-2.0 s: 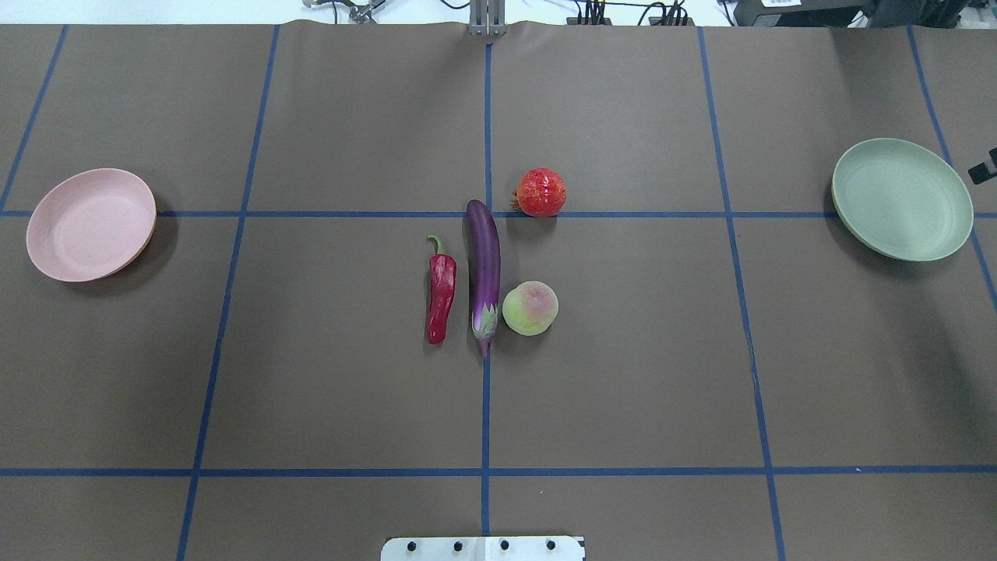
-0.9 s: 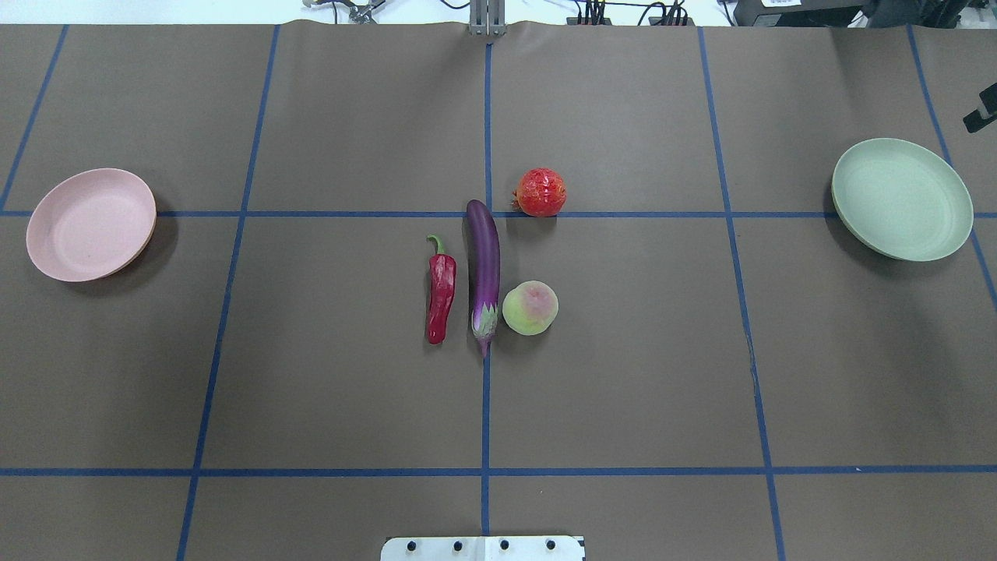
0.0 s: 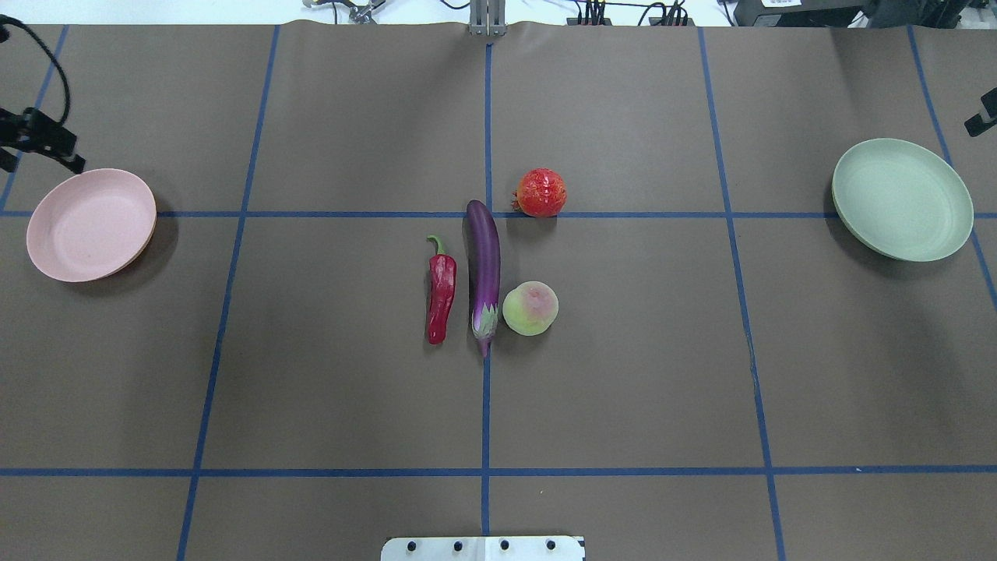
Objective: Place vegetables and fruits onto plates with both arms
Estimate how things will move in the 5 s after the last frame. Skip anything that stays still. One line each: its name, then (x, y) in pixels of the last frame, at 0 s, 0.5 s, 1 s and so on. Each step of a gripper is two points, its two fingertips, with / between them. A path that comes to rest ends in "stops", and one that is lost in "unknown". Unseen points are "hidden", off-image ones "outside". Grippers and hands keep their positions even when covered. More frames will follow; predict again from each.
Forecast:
red chili pepper: (441, 293) (441, 293) (441, 293) (441, 293) (441, 293) (441, 293) (433, 289) (366, 220) (237, 168) (89, 167) (56, 186)
robot's left gripper: (15, 168)/(77, 171) (191, 202)/(248, 207) (334, 248)/(390, 257) (390, 267)/(445, 277) (402, 285)/(453, 295) (407, 295)/(453, 303) (424, 299)/(441, 301) (393, 230)/(410, 230) (227, 166)/(244, 164) (74, 172)/(91, 172) (37, 193)/(55, 193)
robot's right gripper: (966, 134)/outside (967, 137)/outside (967, 140)/outside (966, 142)/outside (965, 143)/outside (964, 147)/outside (963, 149)/outside (959, 148)/outside (956, 144)/outside (958, 149)/outside (951, 159)/outside

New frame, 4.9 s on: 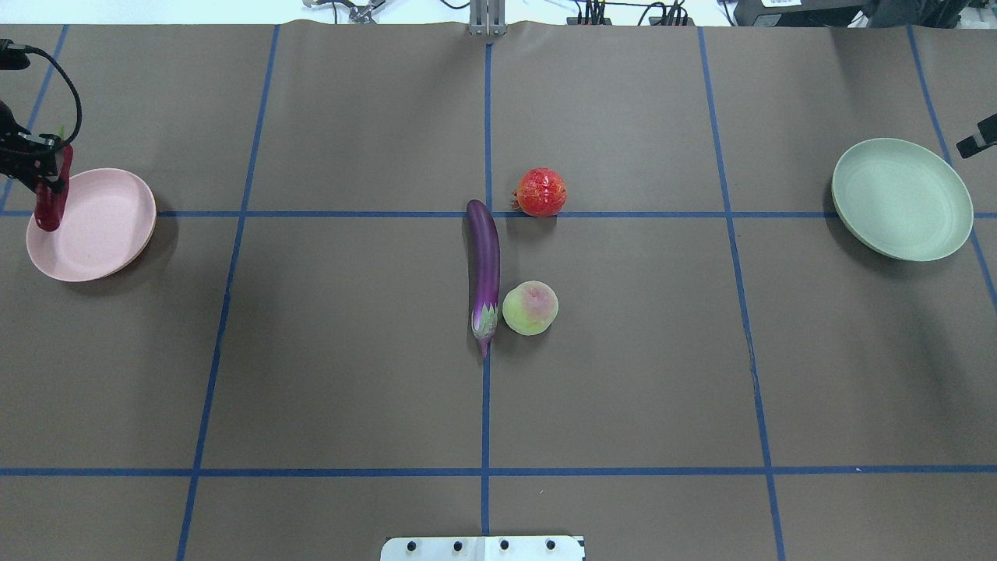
red chili pepper: (53, 184) (65, 193) (77, 202) (87, 210) (87, 210) (87, 210) hidden hidden hidden (87, 210) (87, 210)
red pomegranate: (541, 193) (541, 193) (541, 193) (541, 193) (541, 193) (541, 193) (541, 193) (553, 181) (578, 158) (603, 135) (687, 129)
robot's left gripper: (43, 188)/(61, 188) (26, 193)/(65, 193) (34, 176)/(95, 175) (102, 189)/(162, 183) (170, 208)/(230, 199) (199, 219)/(259, 211) (218, 223)/(279, 216) (221, 225)/(282, 217) (244, 226)/(304, 217) (346, 243)/(405, 235) (431, 247)/(487, 244)
robot's right gripper: (956, 155)/outside (927, 168)/(975, 159) (860, 162)/(909, 156) (734, 156)/(788, 160) (632, 148)/(690, 159) (555, 133)/(606, 157) (530, 150)/(577, 179) (523, 170)/(569, 198) (522, 178)/(565, 205) (552, 148)/(589, 173) (714, 71)/(754, 94)

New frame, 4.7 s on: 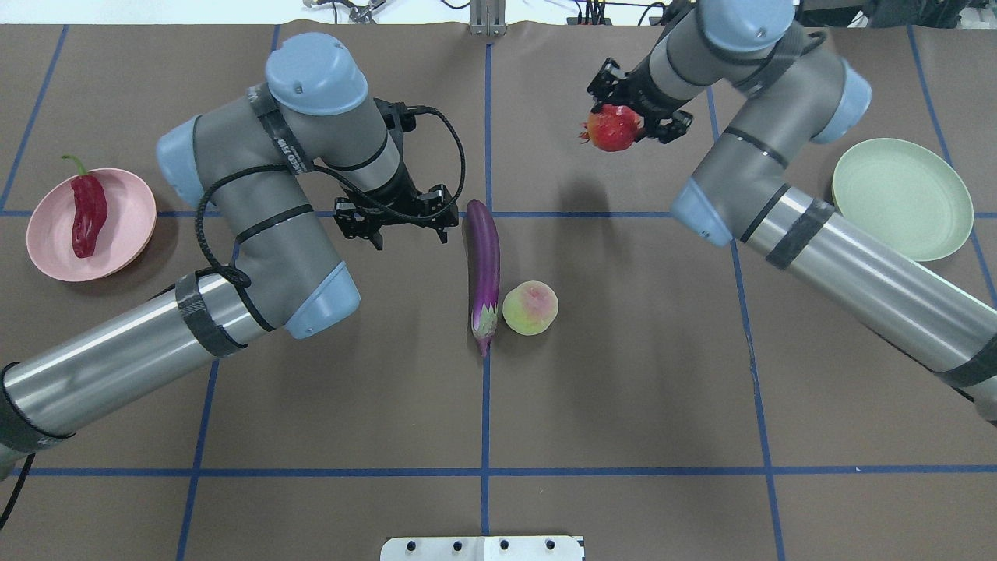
purple eggplant: (484, 274) (486, 274) (488, 274) (448, 259) (361, 226) (247, 211) (108, 227) (90, 223) (98, 224) stops
red pomegranate: (612, 126) (733, 131) (854, 136) (923, 153) (933, 184) (941, 206) hidden (941, 220) stops
robot's left gripper: (382, 244)/(440, 238) (446, 254)/(501, 251) (467, 257)/(516, 255) (480, 247)/(507, 245) (394, 197)/(414, 194) (199, 206)/(219, 206) (95, 214)/(114, 214) (70, 204)/(107, 204) (74, 183)/(133, 182) (79, 178)/(139, 176) (80, 177)/(139, 175)
robot's right gripper: (601, 111)/(638, 136) (769, 74)/(809, 94) (864, 101)/(906, 115) (911, 152)/(954, 163) (923, 173)/(975, 185) (842, 152)/(893, 168) (731, 161)/(781, 186) (655, 199)/(704, 230) (599, 239)/(648, 275) (530, 280)/(572, 322) (517, 285)/(551, 333)

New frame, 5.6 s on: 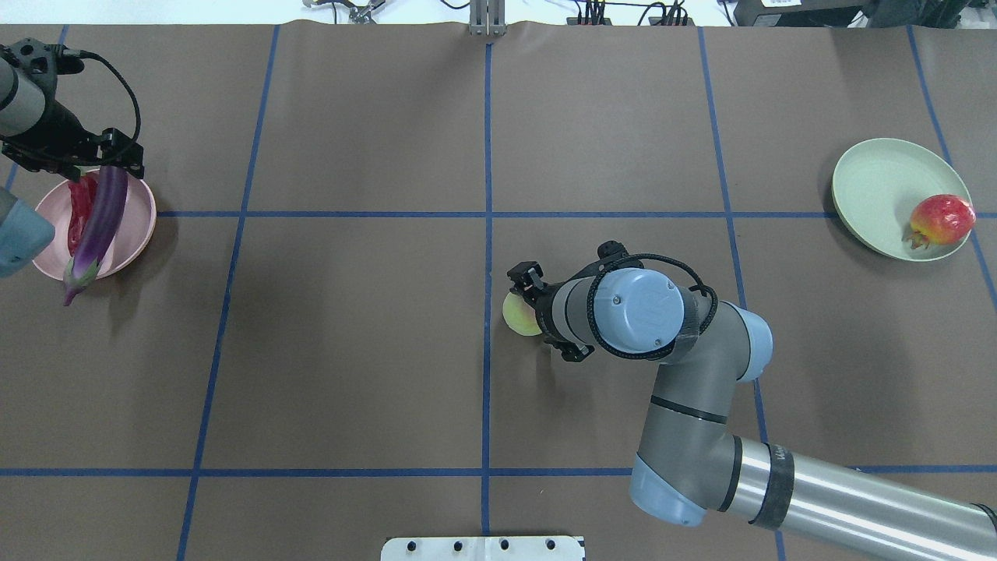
green-pink peach: (530, 309) (605, 234) (733, 166) (848, 148) (879, 168) (876, 173) stops
robot's left gripper: (80, 176)/(140, 174) (83, 175)/(143, 171) (86, 174)/(145, 170) (87, 173)/(147, 169) (89, 171)/(148, 168) (77, 164)/(136, 165) outside/(45, 148) outside stops
robot's right gripper: (515, 290)/(546, 336) (557, 237)/(585, 277) (733, 131)/(769, 163) (837, 139)/(877, 159) (865, 161)/(915, 179) (924, 134)/(978, 149) outside outside outside outside outside

